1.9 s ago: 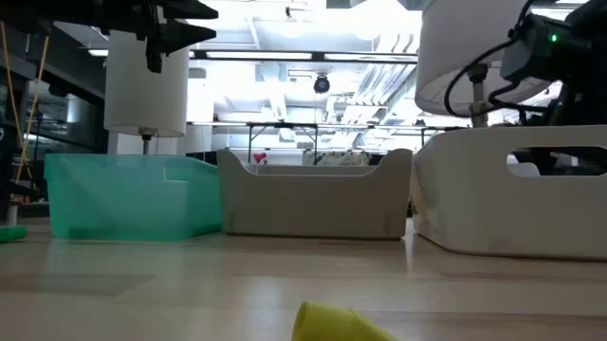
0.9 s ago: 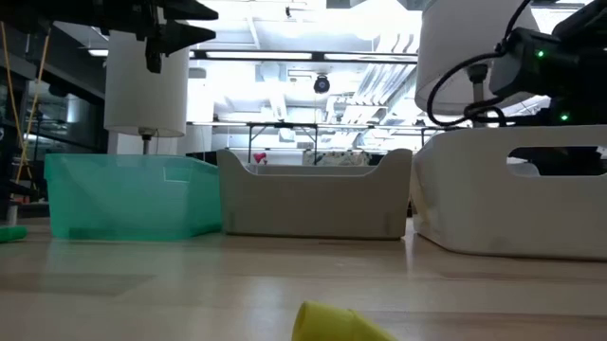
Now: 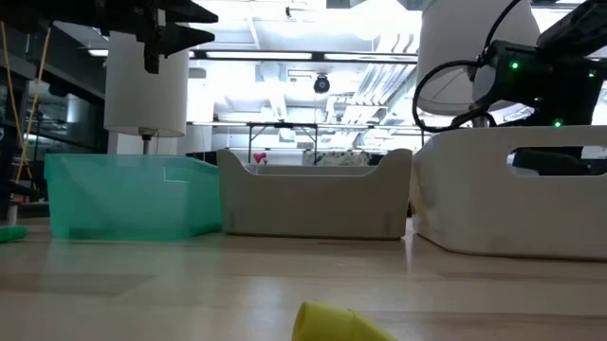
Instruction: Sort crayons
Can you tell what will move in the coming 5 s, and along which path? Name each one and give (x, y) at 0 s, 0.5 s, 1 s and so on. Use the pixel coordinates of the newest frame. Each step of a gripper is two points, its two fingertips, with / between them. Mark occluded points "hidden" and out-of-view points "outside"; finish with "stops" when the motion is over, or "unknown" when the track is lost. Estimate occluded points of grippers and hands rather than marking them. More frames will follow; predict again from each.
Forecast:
thin dark utensil: hidden hidden (370, 49) (327, 23) (296, 3) hidden hidden hidden (267, 47) (294, 87) (320, 126)
robot's left gripper: (214, 35)/(218, 20) (208, 28)/(212, 14) (207, 16)/(210, 2) (280, 8)/outside outside outside outside outside (260, 4)/(260, 4) (305, 125)/(305, 125) (327, 137)/(327, 137)
robot's right gripper: (531, 240)/(533, 236) (536, 220)/(536, 220) (437, 105)/(437, 106) (326, 34)/(326, 34) (303, 6)/(303, 6) (302, 2)/(302, 2) (302, 1)/(302, 1) outside/(312, 2) outside/(364, 13) (365, 28)/(378, 42) (366, 30)/(379, 44)

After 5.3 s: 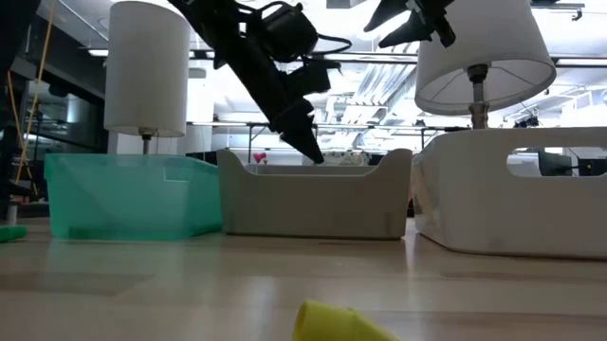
robot's left gripper: (318, 159)/(319, 160) (310, 121)/(314, 121) outside outside stops
robot's right gripper: (366, 30)/(379, 44) (367, 32)/(380, 46) (364, 30)/(376, 45) (361, 21)/(370, 40) (361, 19)/(370, 40) outside/(390, 7) outside outside outside stops

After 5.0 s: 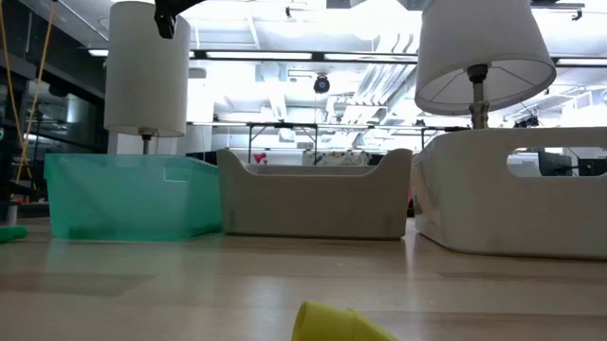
robot's right gripper: outside outside outside outside outside outside outside outside outside (418, 43)/(418, 43) outside

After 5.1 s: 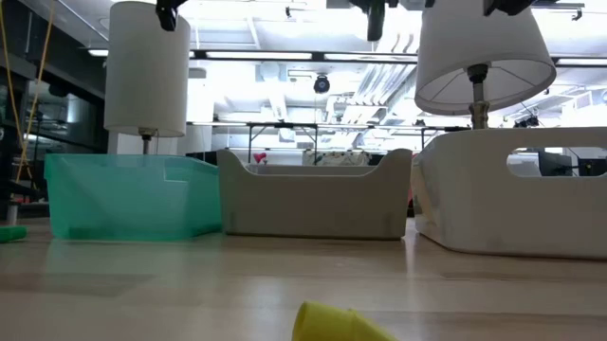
robot's right gripper: outside (312, 128)/(312, 128) (324, 208)/(324, 208) (326, 215)/(327, 215) (326, 217)/(326, 217) (310, 171)/(315, 176) (367, 105)/(365, 115) (436, 72)/(439, 91) (433, 21)/(431, 53) outside outside

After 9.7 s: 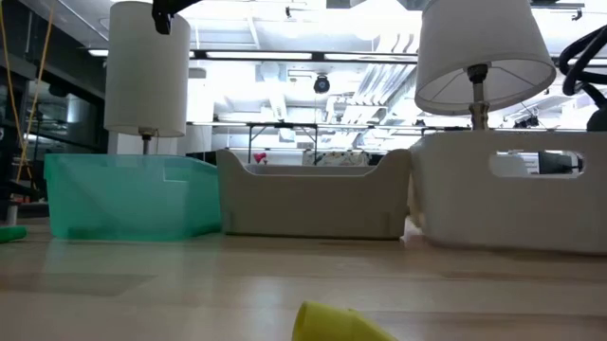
gray knife: hidden hidden hidden hidden (468, 54) (305, 22) (287, 8) (268, 65) (279, 136) (293, 176) hidden
robot's right gripper: outside outside outside outside (447, 71)/(447, 71) outside outside (262, 69)/(262, 69) (269, 131)/(269, 131) (285, 176)/(285, 176) (297, 192)/(298, 191)

